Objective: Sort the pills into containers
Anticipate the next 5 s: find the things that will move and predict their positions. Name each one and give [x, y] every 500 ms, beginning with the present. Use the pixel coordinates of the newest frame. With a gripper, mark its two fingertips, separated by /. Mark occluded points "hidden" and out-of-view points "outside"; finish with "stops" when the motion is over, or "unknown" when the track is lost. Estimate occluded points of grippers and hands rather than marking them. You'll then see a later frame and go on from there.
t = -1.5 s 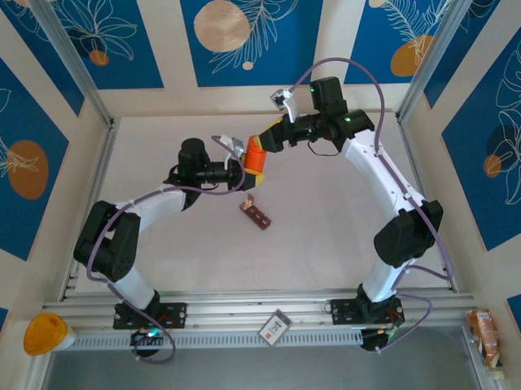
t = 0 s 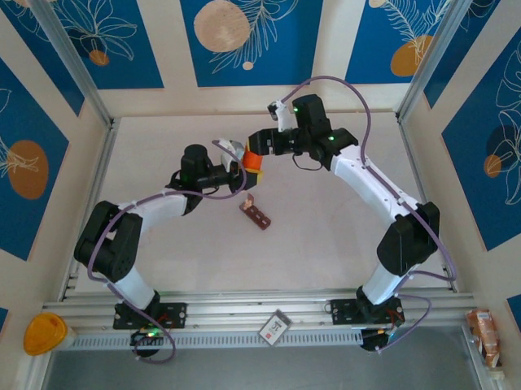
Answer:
robot's right gripper: [249, 143]/[263, 141] [271, 135]/[286, 129] [256, 143]/[267, 133] [258, 147]/[265, 140] [255, 148]/[263, 144] [253, 147]/[264, 144] [270, 134]/[287, 130] [260, 146]/[272, 138] [258, 150]/[265, 145] [255, 150]/[264, 147] [253, 149]/[263, 147]

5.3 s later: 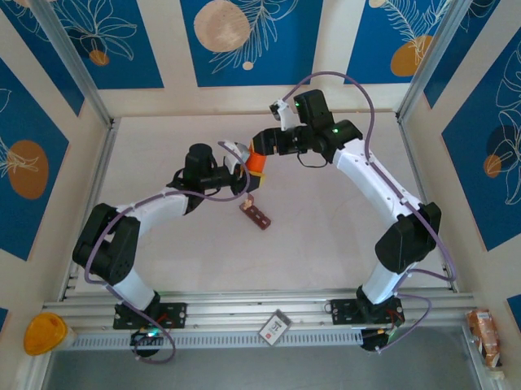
robot's right gripper: [254, 145]/[268, 144] [265, 134]/[282, 133] [268, 139]/[282, 130] [260, 146]/[271, 136] [259, 144]/[270, 134] [261, 146]/[272, 136] [260, 149]/[269, 140] [258, 150]/[266, 143] [251, 150]/[262, 147] [251, 147]/[269, 144] [277, 126]/[294, 122]

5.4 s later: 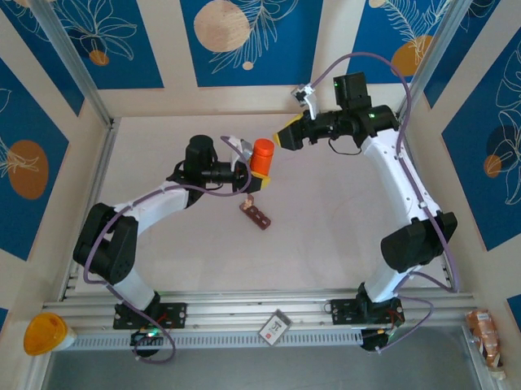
robot's right gripper: [273, 138]/[284, 128] [259, 149]/[269, 137] [259, 150]/[264, 144] [254, 151]/[263, 148] [254, 144]/[270, 141] [281, 127]/[296, 120] [264, 145]/[277, 133] [262, 149]/[274, 138] [260, 148]/[266, 142] [254, 151]/[262, 146] [253, 147]/[262, 144]

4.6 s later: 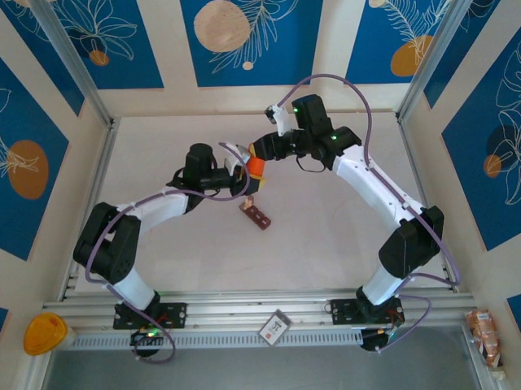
orange pill bottle: [256, 163] [256, 160] [255, 158] [256, 156] [257, 154] [258, 152] [258, 150] [258, 147] [258, 144] [257, 143] [256, 149]
robot's left gripper: [260, 170]/[265, 179] [260, 166]/[265, 176] [261, 163]/[266, 174] [265, 162]/[269, 173] [267, 161]/[270, 172] [267, 162]/[270, 172] [267, 160]/[269, 170] [264, 154]/[267, 164] [265, 151]/[268, 160] [261, 148]/[264, 158] [258, 158]/[262, 169]
robot's right gripper: [253, 150]/[262, 146] [254, 144]/[263, 142] [272, 133]/[288, 131] [271, 153]/[282, 145] [258, 161]/[267, 150] [250, 159]/[259, 150] [252, 154]/[257, 148] [254, 150]/[258, 145] [255, 147]/[259, 143] [264, 146]/[272, 139] [281, 133]/[293, 124]

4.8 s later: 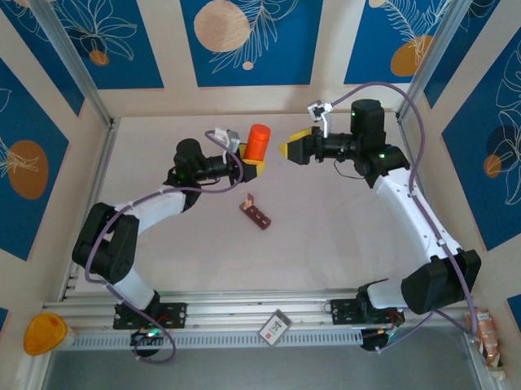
orange pill bottle: [256, 145] [256, 153] [256, 159] stops
robot's left gripper: [260, 152]/[264, 163] [256, 164]/[260, 175] [255, 167]/[259, 178] [255, 167]/[259, 178] [254, 168]/[259, 179] [250, 170]/[257, 181] [254, 162]/[260, 173] [258, 162]/[263, 175] [258, 164]/[263, 177] [255, 167]/[261, 178] [249, 168]/[257, 179]
robot's right gripper: [279, 148]/[289, 139] [270, 129]/[283, 123] [256, 145]/[268, 138] [255, 149]/[266, 143] [255, 151]/[262, 148] [252, 151]/[261, 152] [269, 136]/[286, 138] [267, 139]/[279, 131] [259, 148]/[268, 140] [259, 148]/[266, 145] [255, 148]/[265, 149]

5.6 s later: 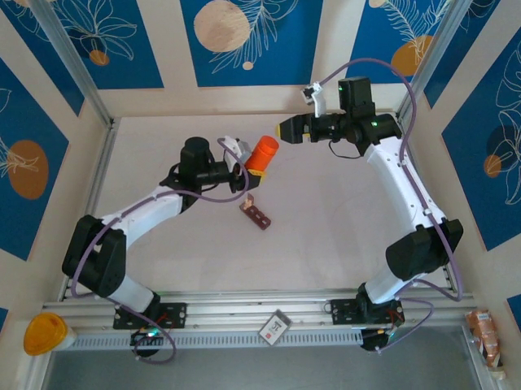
robot's right gripper: [276, 131]/[290, 128] [265, 145]/[277, 134] [263, 152]/[271, 145] [260, 153]/[268, 149] [255, 153]/[267, 151] [272, 145]/[286, 139] [266, 146]/[277, 138] [265, 148]/[270, 144] [262, 151]/[270, 151] [258, 145]/[273, 148] [274, 135]/[289, 131]

